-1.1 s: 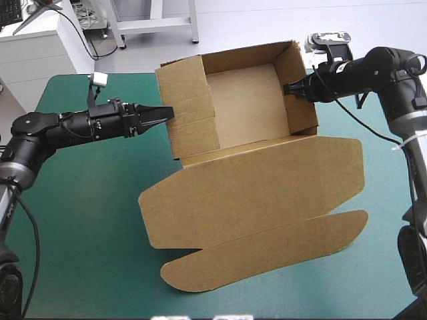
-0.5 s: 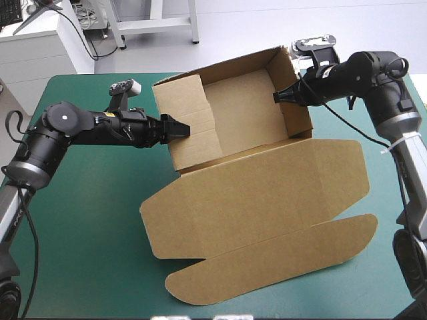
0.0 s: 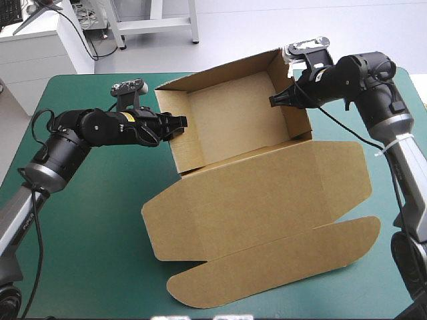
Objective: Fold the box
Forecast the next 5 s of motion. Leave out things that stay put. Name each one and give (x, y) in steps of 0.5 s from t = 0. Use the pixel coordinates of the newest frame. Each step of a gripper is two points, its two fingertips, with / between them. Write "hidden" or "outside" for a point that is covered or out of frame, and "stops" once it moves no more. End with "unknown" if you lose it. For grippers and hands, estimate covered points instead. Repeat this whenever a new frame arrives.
brown cardboard box: (256, 183) (255, 197) (249, 208) (246, 209) (246, 207) (246, 207) (246, 207) (246, 207) (246, 208) (249, 210) (251, 212)
left gripper: (181, 133)/(179, 130) (183, 141)/(180, 139) (190, 145)/(187, 144) (198, 144)/(188, 144) (207, 137)/(186, 140) (207, 115)/(186, 118) (198, 100)/(181, 100) (180, 126)/(168, 120) (151, 189)/(143, 172) (132, 236)/(127, 206) (113, 282)/(112, 240)
right gripper: (285, 105)/(289, 102) (290, 119)/(294, 117) (291, 140)/(295, 139) (282, 147)/(296, 145) (270, 140)/(300, 139) (271, 121)/(300, 119) (279, 116)/(306, 112) (285, 128)/(312, 124) (285, 139)/(310, 135) (287, 143)/(302, 140) (289, 147)/(294, 146)

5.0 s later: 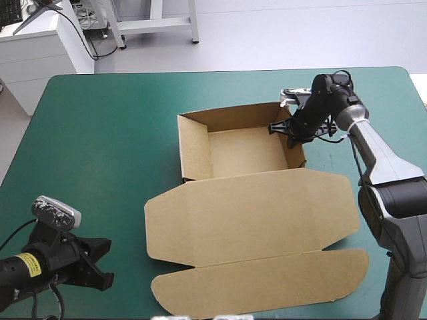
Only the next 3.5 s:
brown cardboard box: (252, 212) (325, 172) (361, 176) (366, 187) stops
left gripper: (111, 285)/(111, 242) (110, 291)/(111, 246) (111, 291)/(113, 246) (111, 289)/(114, 245) (112, 284)/(115, 237) (104, 295)/(106, 239) (96, 316)/(93, 253) (95, 319)/(89, 255)
right gripper: (289, 147)/(294, 146) (382, 121)/(387, 121) (422, 119)/(426, 123) (421, 115)/(426, 122) (397, 121)/(408, 113) (336, 195)/(346, 153) (333, 251)/(345, 200) (336, 277)/(349, 219)

